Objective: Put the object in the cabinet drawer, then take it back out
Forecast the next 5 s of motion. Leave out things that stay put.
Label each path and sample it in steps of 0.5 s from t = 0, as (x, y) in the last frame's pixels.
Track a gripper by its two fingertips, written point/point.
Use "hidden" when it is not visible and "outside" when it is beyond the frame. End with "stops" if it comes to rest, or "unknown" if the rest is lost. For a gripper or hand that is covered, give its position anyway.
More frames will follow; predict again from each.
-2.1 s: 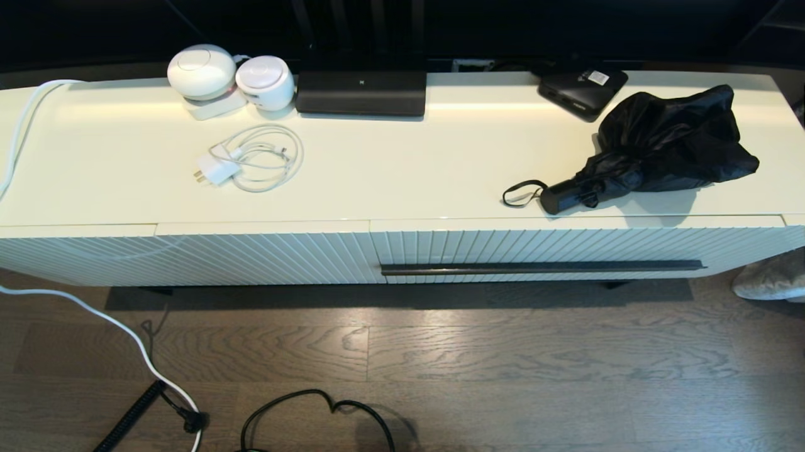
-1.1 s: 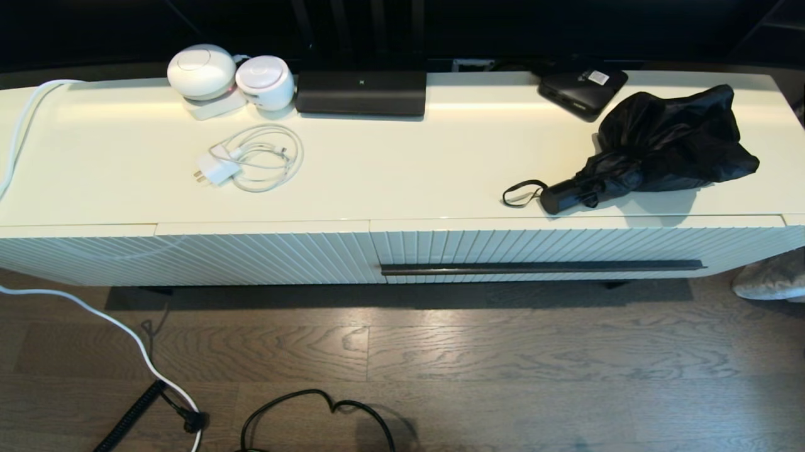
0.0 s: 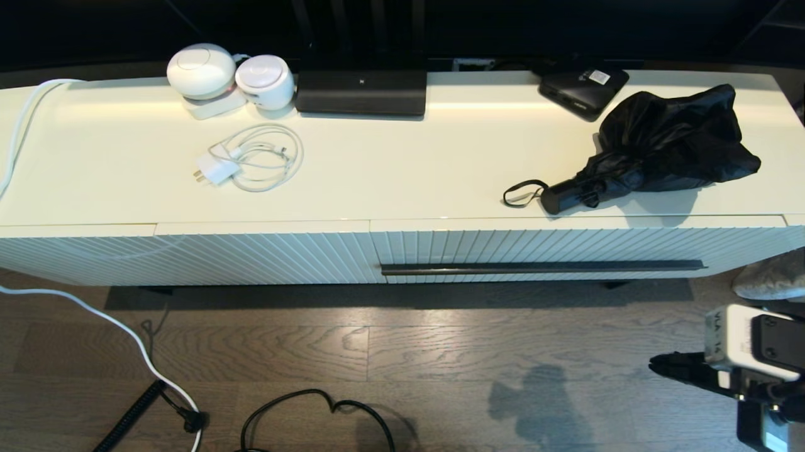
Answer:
cream drawer with black handle: (562, 226) (562, 226) (562, 226) (562, 226) (562, 226) (562, 226) (562, 226) (562, 226) (563, 232) (568, 249) (571, 258)
robot's right gripper: (650, 368)/(650, 366) (615, 339)/(615, 337) (601, 330)/(598, 303) (601, 348)/(598, 295) (577, 341)/(576, 285) (559, 325)/(562, 270) (552, 320)/(555, 266) (552, 329)/(554, 274) (558, 349)/(557, 291) (570, 379)/(566, 317) (578, 396)/(576, 332)

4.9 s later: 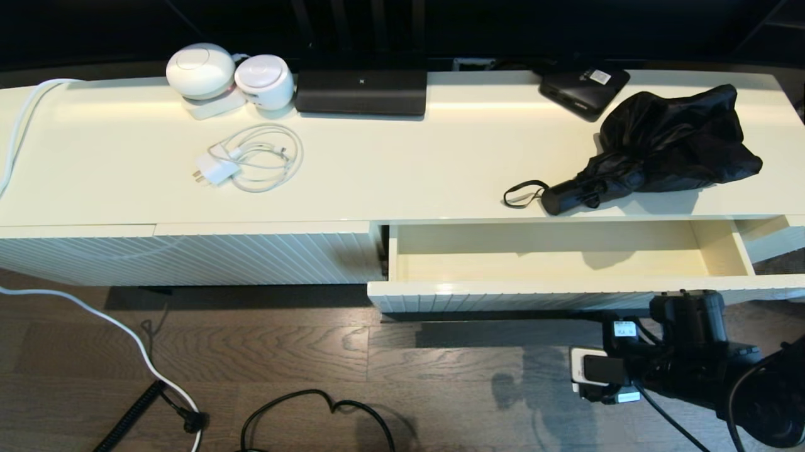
cream drawer with black handle: (571, 257) (572, 261) (572, 261) (572, 261) (572, 261) (572, 261) (573, 264) (574, 266) (577, 282) (580, 298) (583, 307)
robot's right gripper: (576, 392)/(573, 328) (588, 400)/(587, 332) (626, 403)/(625, 352) (704, 362)/(704, 360) (694, 320)/(694, 318) (615, 282)/(615, 280) (592, 277)/(592, 275) (597, 291)/(597, 289) (607, 330)/(607, 328) (619, 373)/(619, 371) (627, 391)/(626, 389)

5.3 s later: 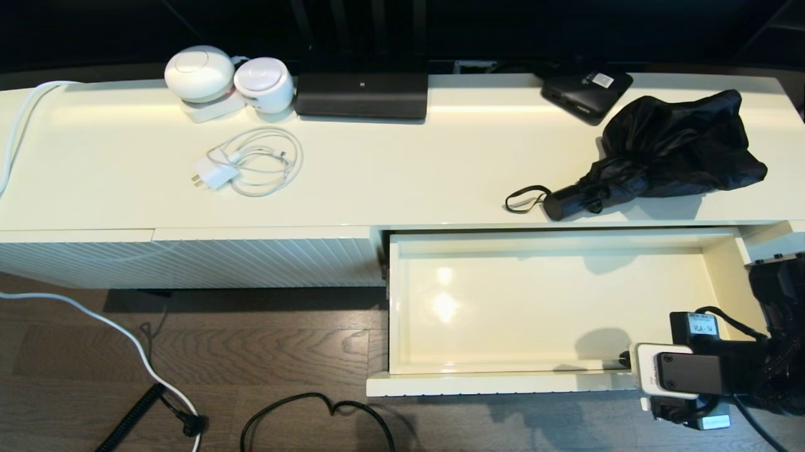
black folding umbrella: (659, 149) (659, 149) (659, 149) (659, 149) (659, 149) (659, 149) (659, 149) (658, 149) (643, 146) (640, 149) (648, 156)
robot's right gripper: (629, 385)/(629, 383) (652, 338)/(652, 336) (709, 279)/(710, 277) (737, 261)/(739, 260) (730, 180)/(732, 181) (685, 170)/(698, 184) (638, 167)/(677, 213) (622, 166)/(667, 220) (609, 164)/(651, 220) (607, 176)/(636, 214) (620, 182)/(639, 207)

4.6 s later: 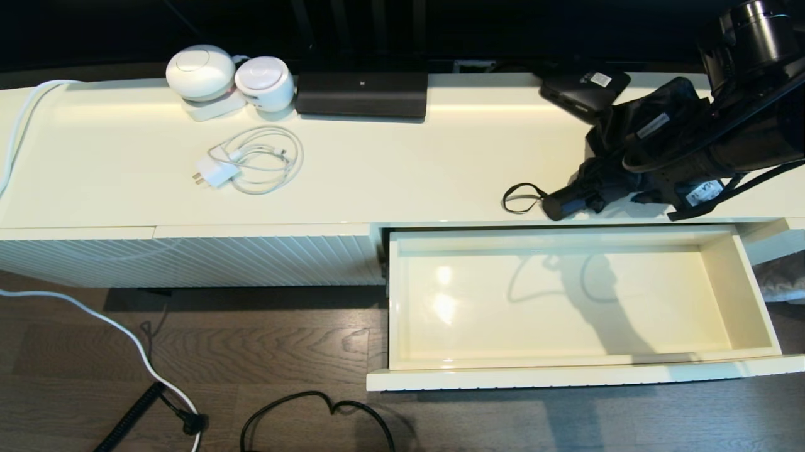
black folding umbrella: (639, 149) (651, 159) (680, 191) (693, 221) (678, 238) (662, 255) (642, 274) (623, 290) stops
robot's right gripper: (609, 178)/(634, 211) (624, 183)/(643, 207) (660, 209)/(679, 233) (678, 239)/(700, 263) (650, 262)/(669, 286) (627, 276)/(642, 296) (627, 275)/(641, 294) (618, 269)/(653, 313) (650, 220)/(696, 281) (700, 199)/(764, 272) (736, 253)/(772, 278)

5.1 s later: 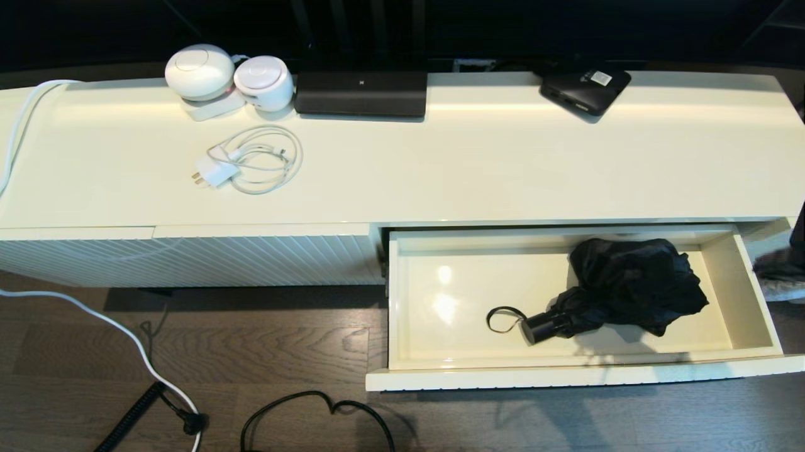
black folding umbrella: (624, 290) (624, 290) (624, 290) (624, 290) (624, 290) (624, 290) (624, 290) (620, 285) (616, 272) (611, 254) (604, 236)
cream drawer with black handle: (582, 308) (582, 308) (582, 308) (582, 308) (582, 308) (582, 308) (582, 308) (581, 301) (578, 289) (575, 274) (571, 259)
robot's right gripper: (746, 270)/(763, 281) (797, 412)/(799, 412) outside outside outside outside (635, 399)/(636, 399) (623, 393)/(624, 393) (615, 364)/(617, 364) (601, 335)/(603, 335) (590, 312)/(591, 313)

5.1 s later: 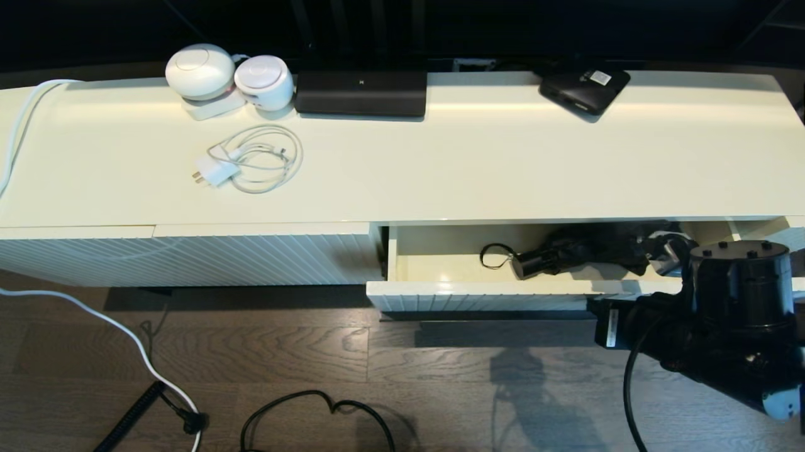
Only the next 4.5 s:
cream drawer with black handle: (571, 257) (568, 247) (565, 237) (563, 229) stops
robot's right gripper: (588, 310)/(589, 310) (585, 283)/(587, 284) (577, 270)/(578, 271) (569, 256)/(570, 256) (565, 242)/(566, 242) (594, 266)/(595, 266) (710, 341)/(712, 341) outside outside (781, 289)/(784, 288)

